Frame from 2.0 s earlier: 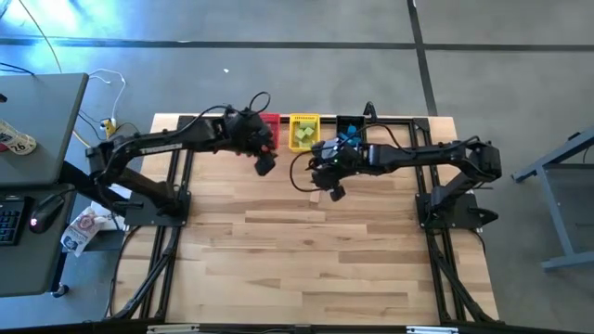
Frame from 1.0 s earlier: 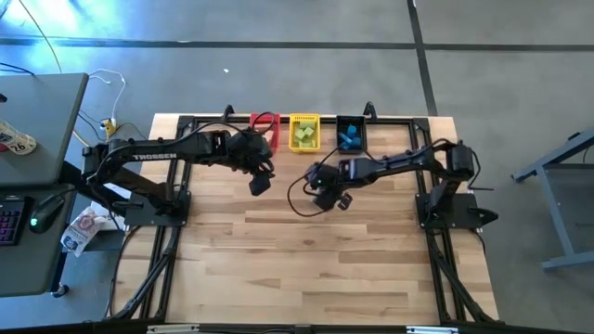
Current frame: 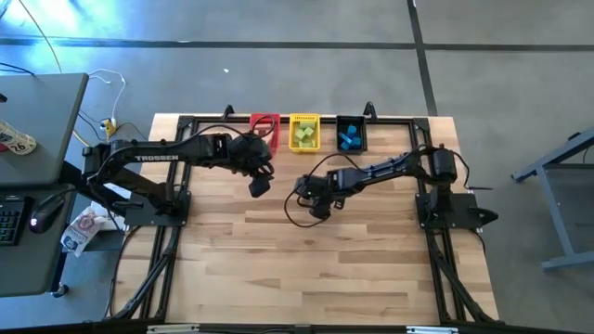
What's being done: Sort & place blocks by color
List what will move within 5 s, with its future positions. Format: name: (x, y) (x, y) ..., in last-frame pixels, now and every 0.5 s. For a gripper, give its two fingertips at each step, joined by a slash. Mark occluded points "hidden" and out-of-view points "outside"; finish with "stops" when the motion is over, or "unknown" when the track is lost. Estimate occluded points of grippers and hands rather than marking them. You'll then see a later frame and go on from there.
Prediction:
long peach wooden block: hidden hidden hidden hidden hidden hidden hidden (289, 163) (287, 161) (287, 161) (275, 137)
robot's left gripper: (268, 165)/(273, 178) (268, 166)/(272, 178) (268, 165)/(272, 178) (268, 165)/(272, 178) (267, 166)/(273, 178) (267, 167)/(274, 177) (277, 167)/(283, 177) (281, 163)/(287, 173) (284, 162)/(289, 170) (285, 163)/(285, 164) (264, 139)/(265, 140)
robot's right gripper: (314, 199)/(306, 195) (304, 194)/(297, 188) (310, 189)/(304, 182) (313, 189)/(309, 183) (313, 189)/(311, 185) (312, 189)/(310, 185) (303, 178)/(301, 174) (297, 163)/(296, 159) stops

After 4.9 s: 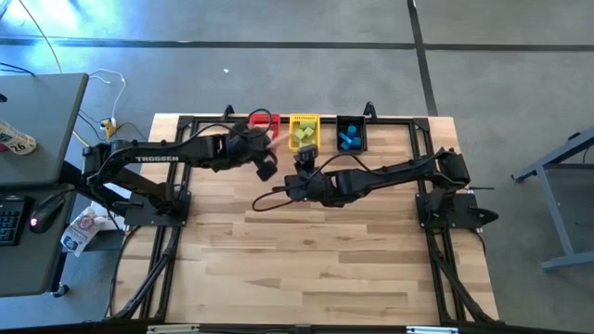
long peach wooden block: (278, 141) (263, 120) hidden hidden (263, 132) stops
robot's left gripper: (270, 146)/(271, 147) (252, 128)/(254, 129) (256, 130)/(258, 131) (253, 128)/(257, 132) (256, 129)/(262, 135) (263, 151)/(267, 159) (253, 178)/(255, 187) (244, 180)/(244, 189) (234, 178)/(234, 188) (229, 177)/(229, 187) (235, 182)/(234, 192)
robot's right gripper: (295, 161)/(295, 156) (298, 163)/(298, 157) (299, 163)/(299, 157) (299, 163)/(299, 157) (306, 165)/(307, 159) (331, 175)/(332, 169) (365, 174)/(367, 169) (367, 174)/(370, 168) (386, 184)/(386, 178) (381, 195)/(380, 189) (376, 202)/(375, 196)

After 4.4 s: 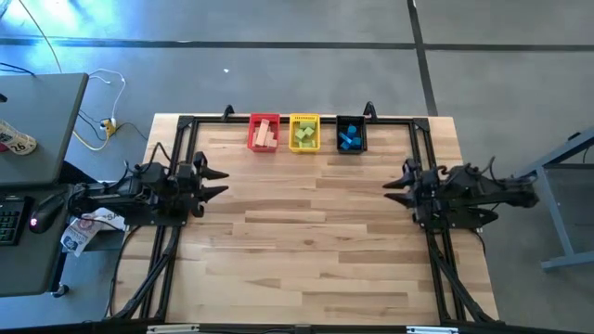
robot's right gripper: (384, 194)/(383, 188) (376, 199)/(375, 193) stops

